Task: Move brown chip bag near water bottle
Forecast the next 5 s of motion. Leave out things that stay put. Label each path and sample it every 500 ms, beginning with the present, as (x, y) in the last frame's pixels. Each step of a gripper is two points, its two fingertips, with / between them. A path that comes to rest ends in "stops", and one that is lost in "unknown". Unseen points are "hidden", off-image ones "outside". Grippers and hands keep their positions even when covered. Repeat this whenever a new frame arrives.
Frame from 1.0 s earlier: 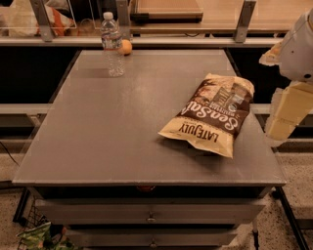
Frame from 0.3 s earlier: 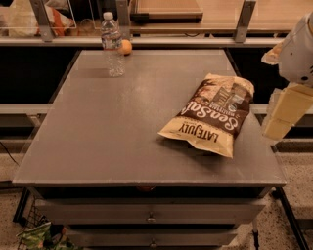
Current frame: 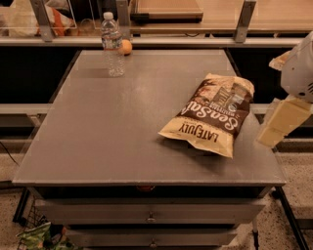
brown chip bag: (213, 113) (213, 113) (213, 113) (213, 113) (213, 113) (211, 112) (205, 107) (203, 104) (203, 102) (194, 82) (185, 62)
robot gripper with yellow fingers: (260, 146)/(270, 65) (238, 144)/(260, 71) (222, 142)/(250, 74) (215, 150)/(239, 85) (205, 155)/(227, 95) (196, 150)/(214, 96) (191, 140)/(206, 96) (190, 134)/(204, 98) (189, 126)/(201, 102) (182, 102)/(194, 80) (175, 77)/(187, 59)

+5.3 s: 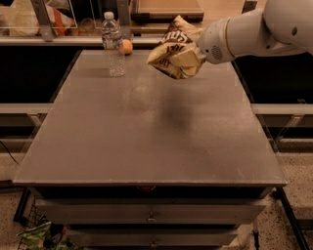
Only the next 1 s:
brown chip bag: (179, 49) (164, 52) (149, 56)
robot gripper with yellow fingers: (171, 60)/(182, 44) (156, 62)/(167, 47) (141, 64)/(151, 50)

